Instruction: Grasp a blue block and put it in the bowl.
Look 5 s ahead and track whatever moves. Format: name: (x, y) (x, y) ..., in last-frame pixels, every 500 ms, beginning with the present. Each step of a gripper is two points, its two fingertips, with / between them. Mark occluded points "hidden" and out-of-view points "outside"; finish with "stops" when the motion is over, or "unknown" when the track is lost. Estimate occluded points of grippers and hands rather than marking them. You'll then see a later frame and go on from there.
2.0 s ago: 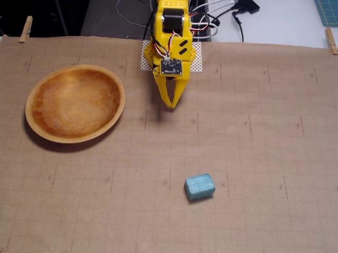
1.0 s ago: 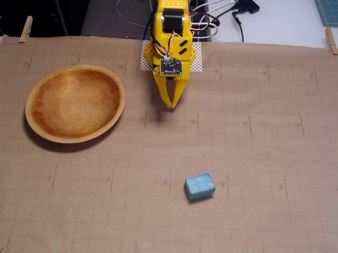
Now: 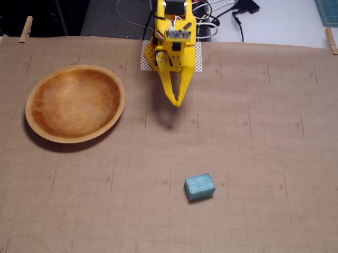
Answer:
gripper: (177, 106)/(177, 106) (185, 94)/(185, 94) (187, 94)/(187, 94) (182, 129)/(168, 129) (191, 142)/(133, 145) (214, 171)/(159, 181) (213, 169)/(163, 180) (209, 172)/(160, 182) (214, 188)/(164, 199) (215, 194)/(177, 203) (215, 197)/(192, 202)

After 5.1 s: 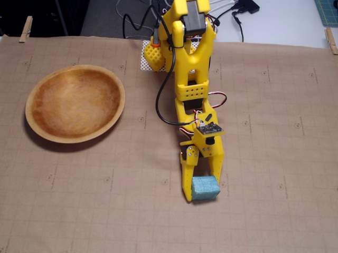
blue block: (205, 188) (206, 181) (195, 164) (158, 142) (107, 121) (68, 100) (64, 98) (84, 104) (81, 106) (76, 108) (71, 109)
gripper: (215, 197)/(192, 202) (214, 192)/(193, 197) (209, 173)/(186, 176) (173, 157)/(147, 155) (106, 136)/(83, 126) (69, 117)/(50, 104) (62, 111)/(46, 97) (91, 120)/(74, 109) (87, 118)/(72, 106) (76, 120)/(64, 108) (77, 121)/(64, 110)

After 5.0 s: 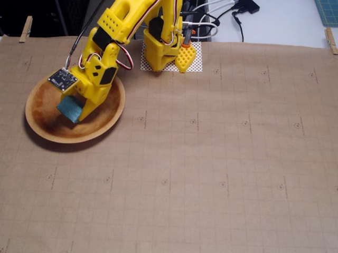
blue block: (70, 109) (68, 110) (65, 114) stops
gripper: (77, 121)/(64, 110) (78, 120)/(53, 100) (85, 116)/(54, 92) (86, 107)/(50, 82) (106, 110)/(81, 98) (129, 101)/(116, 97) (159, 96)/(155, 96) (174, 108)/(171, 108) (173, 113)/(170, 113) (172, 109)/(170, 109) (172, 109)/(169, 109)

